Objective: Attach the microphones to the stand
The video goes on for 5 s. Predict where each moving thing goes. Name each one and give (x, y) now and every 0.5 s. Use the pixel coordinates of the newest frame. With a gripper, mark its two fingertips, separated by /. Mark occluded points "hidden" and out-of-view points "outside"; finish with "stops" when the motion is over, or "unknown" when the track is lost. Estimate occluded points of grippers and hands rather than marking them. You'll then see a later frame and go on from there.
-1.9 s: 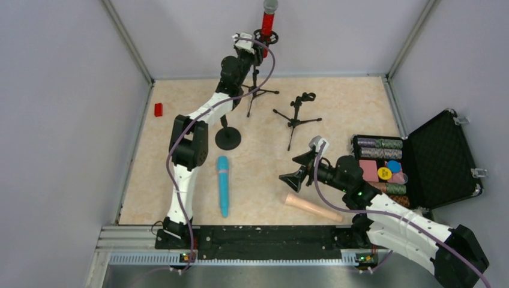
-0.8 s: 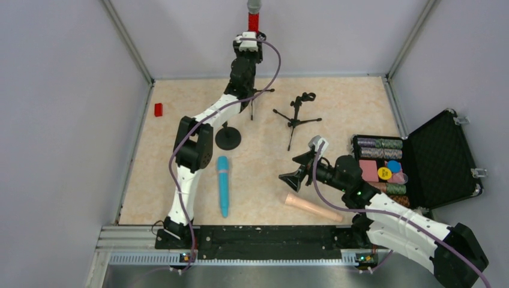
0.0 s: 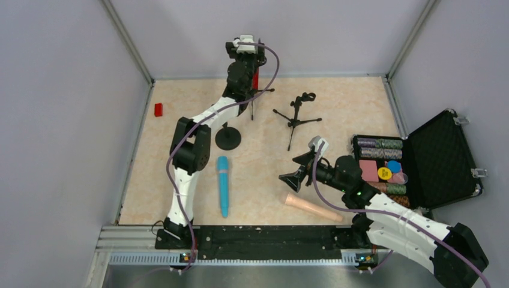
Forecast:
robot's left gripper: (237, 38)/(258, 39) (240, 38)/(264, 44) (251, 73)/(270, 86) (246, 117)/(264, 123) (227, 153)/(248, 153) (208, 167)/(230, 164) (211, 161)/(233, 158) (209, 146)/(231, 144) (209, 145)/(228, 144) (210, 145)/(229, 142) (207, 140)/(227, 139)
robot's right gripper: (279, 176)/(292, 159) (279, 176)/(291, 160) (280, 178)/(292, 162) (281, 178)/(292, 164) (281, 179)/(293, 165) (282, 180)/(296, 167) (286, 184)/(301, 172) (287, 185)/(303, 175) (286, 194)/(302, 185) (285, 205)/(302, 194) (286, 203)/(294, 196)

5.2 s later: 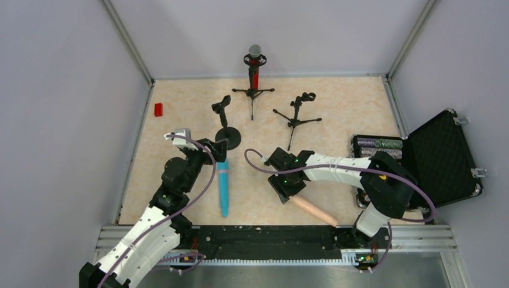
peach microphone: (310, 208) (294, 182) (291, 170) (291, 170) (291, 170) (290, 173) (288, 174) (286, 171) (284, 160) (285, 154) (286, 148)
robot's left gripper: (207, 139)/(227, 139) (206, 139)/(226, 139) (206, 140)/(226, 141) (209, 142)/(229, 145) (214, 143)/(234, 151) (216, 145)/(235, 153) (217, 145)/(236, 155) (218, 147)/(237, 157) (220, 145)/(239, 155) (223, 146)/(241, 155) (244, 145)/(255, 151)
robot's right gripper: (284, 201)/(292, 194) (264, 169)/(275, 160) (269, 168)/(284, 155) (277, 174)/(289, 161) (279, 176)/(287, 162) (283, 174)/(286, 168) (281, 173)/(284, 168) (276, 172)/(279, 167) (278, 153)/(282, 148) (291, 141)/(296, 137) (279, 140)/(283, 136)

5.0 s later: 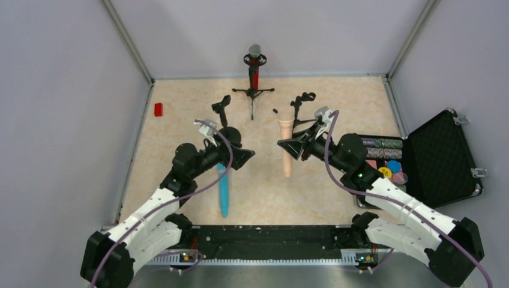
peach microphone: (286, 148) (285, 144) (283, 139) (281, 135) (281, 136) (281, 136) (283, 138) (290, 141) (294, 143) stops
robot's left gripper: (242, 145)/(254, 152) (273, 155)/(280, 162) (282, 158)/(285, 162) (279, 159)/(283, 163) (280, 161)/(283, 165) (280, 162)/(283, 166) (277, 158)/(286, 167) (275, 151)/(288, 159) (262, 124)/(281, 131) (242, 94)/(267, 105) (215, 86)/(241, 95)
robot's right gripper: (279, 140)/(284, 136) (275, 137)/(278, 133) (274, 134)/(277, 131) (275, 136)/(278, 132) (272, 140)/(274, 135) (273, 139)/(274, 137) (275, 142)/(276, 139) (283, 140)/(286, 137) (288, 142)/(292, 140) (288, 145)/(293, 142) (287, 146)/(291, 144)

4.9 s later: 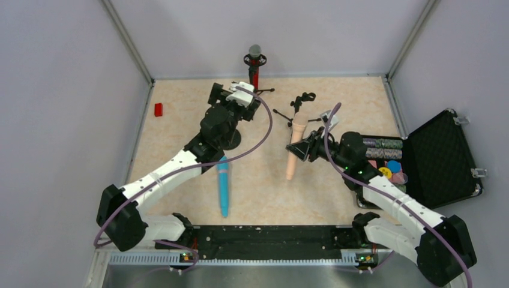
peach microphone: (295, 146) (294, 148) (291, 151) (291, 152) (292, 153) (292, 154) (300, 149) (308, 144) stops
black round-base microphone stand: (226, 126) (226, 126) (226, 126) (230, 127) (235, 128) (239, 128) (252, 142) (266, 163) (269, 167) stops
robot's left gripper: (222, 86)/(248, 96) (198, 91)/(223, 96) (204, 97)/(226, 104) (214, 103)/(233, 111) (222, 104)/(229, 108) (230, 106)/(238, 110) (244, 118)/(250, 125) (265, 137)/(269, 148) (273, 147)/(276, 157) (274, 152)/(276, 162) (270, 145)/(275, 168)
robot's right gripper: (287, 146)/(292, 143) (286, 148)/(290, 146) (284, 151)/(288, 149) (282, 153)/(286, 151) (281, 156)/(284, 154) (284, 154)/(287, 152) (293, 147)/(297, 144) (300, 143)/(305, 140) stops

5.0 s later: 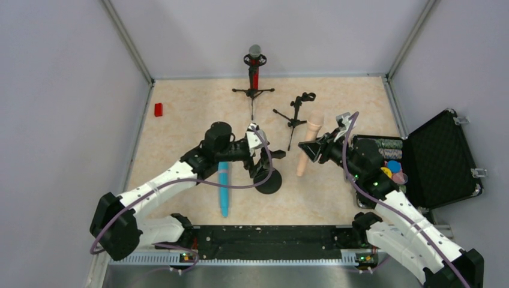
peach microphone: (308, 144) (306, 144) (302, 143) (300, 142) (299, 141) (297, 142) (293, 142) (291, 136) (299, 136) (303, 135) (307, 133)
robot's left gripper: (269, 144)/(275, 168) (265, 135)/(272, 162) (265, 128)/(274, 153) (265, 140)/(273, 164) (267, 139)/(273, 165) (269, 142)/(273, 166) (270, 150)/(271, 159) (270, 149)/(271, 159) (270, 142)/(273, 167) (283, 128)/(286, 156) (307, 146)/(306, 164)
robot's right gripper: (300, 142)/(306, 140) (298, 144)/(303, 140) (294, 145)/(298, 140) (293, 145)/(297, 139) (291, 144)/(294, 137) (288, 145)/(291, 138) (284, 145)/(287, 138) (282, 140)/(285, 132) (289, 139)/(293, 131) (291, 139)/(295, 131) (296, 138)/(299, 130)

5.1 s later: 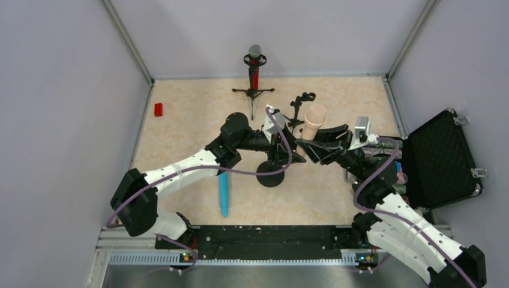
robot's left gripper: (307, 150)/(307, 159) (305, 149)/(305, 157) (301, 150)/(301, 158) (300, 154)/(300, 162) (298, 147)/(299, 166) (279, 120)/(285, 139) (263, 117)/(273, 138) (272, 134)/(279, 156) (268, 136)/(275, 156) stops
robot's right gripper: (296, 137)/(300, 130) (292, 138)/(302, 121) (289, 147)/(295, 129) (288, 144)/(291, 134) (289, 141)/(290, 134) (289, 139)/(292, 133) (292, 131)/(296, 128) (297, 125)/(303, 123) (297, 123)/(303, 121) (296, 124)/(301, 121) (294, 122)/(299, 117)

